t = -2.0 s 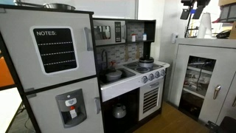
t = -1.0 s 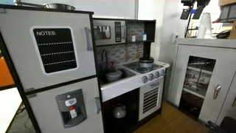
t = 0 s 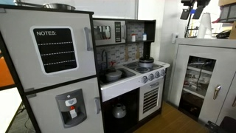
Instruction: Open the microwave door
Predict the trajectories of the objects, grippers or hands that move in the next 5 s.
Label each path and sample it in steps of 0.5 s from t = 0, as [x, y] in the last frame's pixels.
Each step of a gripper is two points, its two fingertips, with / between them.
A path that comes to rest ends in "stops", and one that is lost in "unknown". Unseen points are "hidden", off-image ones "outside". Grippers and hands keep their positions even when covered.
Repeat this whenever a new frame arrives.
gripper: [195, 19]/[184, 20] [195, 19]/[184, 20] [195, 19]/[184, 20] [195, 19]/[184, 20] [195, 19]/[184, 20] [195, 19]/[184, 20] [191, 22]/[180, 22] [174, 31]/[162, 33] [153, 39]/[137, 43] [136, 47]/[116, 52] [136, 47]/[116, 52]

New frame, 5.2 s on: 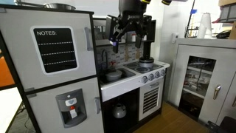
gripper: [136, 47]/[116, 52] [136, 47]/[116, 52] [136, 47]/[116, 52] [136, 47]/[116, 52] [136, 47]/[116, 51] [138, 41]/[121, 45] [131, 41]/[115, 44] [124, 31]/[108, 34] [125, 29]/[111, 32] [129, 29]/[116, 32] [132, 30]/[120, 32]

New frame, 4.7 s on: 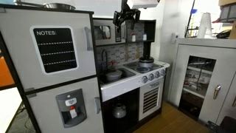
gripper: [131, 30]/[119, 32] [132, 30]/[120, 33] [133, 31]/[121, 33] [130, 32]/[118, 35] [131, 30]/[120, 33] [132, 29]/[121, 31] [133, 30]/[123, 32] [133, 30]/[122, 32] [129, 32]/[123, 33] [127, 32]/[125, 33] [127, 32]/[125, 33]

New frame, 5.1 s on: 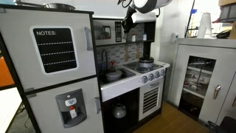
gripper: [127, 32]/[125, 33] [131, 31]/[129, 32] [132, 26]/[130, 26] [136, 24]/[128, 24] [135, 13]/[121, 15] outside [126, 7]/[113, 8] [127, 4]/[114, 6] [130, 8]/[116, 10] [136, 12]/[123, 15] [137, 16]/[124, 19]

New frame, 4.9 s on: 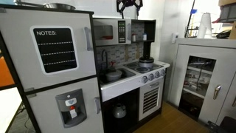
gripper: [137, 16]/[124, 19] [138, 15]/[124, 19] [135, 14]/[121, 18] [139, 14]/[124, 17] [140, 9]/[125, 12] [134, 23]/[120, 26] [131, 24]/[117, 26] [134, 18]/[119, 20] [137, 20]/[122, 23] [138, 19]/[123, 22] [140, 19]/[123, 22]

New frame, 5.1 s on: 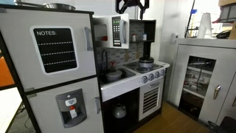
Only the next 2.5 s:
gripper: [140, 19]/[124, 22] [143, 20]/[126, 23] [156, 16]/[140, 19] [155, 17]/[141, 18] [157, 16]/[144, 18] [158, 16]/[144, 18]

